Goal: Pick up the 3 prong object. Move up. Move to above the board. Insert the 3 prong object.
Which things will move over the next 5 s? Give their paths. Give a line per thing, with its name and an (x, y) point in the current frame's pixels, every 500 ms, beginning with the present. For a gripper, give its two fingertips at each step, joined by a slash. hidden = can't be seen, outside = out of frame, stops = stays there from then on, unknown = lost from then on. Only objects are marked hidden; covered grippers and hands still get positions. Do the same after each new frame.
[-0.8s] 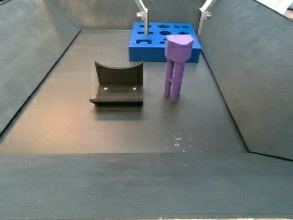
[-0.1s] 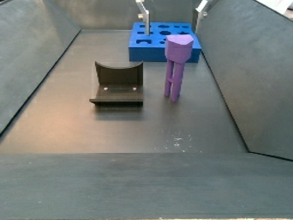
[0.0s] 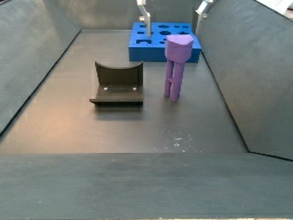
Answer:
purple three-prong object: (177, 63) (177, 63) (178, 63) (178, 62) (179, 62) (179, 58) (185, 34) (204, 5) (185, 2) hidden hidden
gripper: (152, 36)/(191, 33) (159, 41)/(197, 38) (159, 57)/(195, 53) (169, 56)/(185, 55) (171, 55)/(187, 54) (171, 51)/(187, 49) (177, 27)/(194, 26) outside outside outside outside

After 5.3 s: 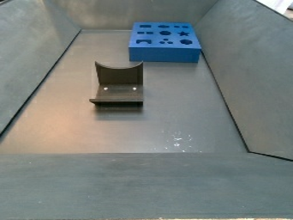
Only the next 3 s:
purple three-prong object: hidden hidden (165, 2) (172, 7) (168, 17) (168, 20) (168, 27)
gripper: outside outside outside outside (167, 2)/(174, 5) (167, 8)/(174, 11) (167, 18)/(173, 22)

